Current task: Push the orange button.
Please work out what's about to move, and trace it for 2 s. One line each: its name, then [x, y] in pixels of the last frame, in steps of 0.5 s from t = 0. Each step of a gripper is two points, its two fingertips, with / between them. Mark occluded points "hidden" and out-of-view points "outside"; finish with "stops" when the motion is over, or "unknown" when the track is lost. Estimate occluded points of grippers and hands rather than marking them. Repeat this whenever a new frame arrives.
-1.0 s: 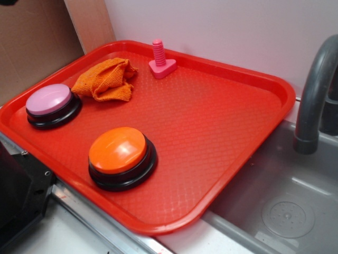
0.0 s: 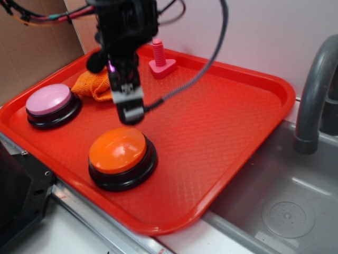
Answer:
robot's right gripper: [124, 86]/[133, 119] [111, 127]/[116, 165] [115, 142]/[121, 177] [115, 135]/[122, 170] [112, 103]/[121, 134]

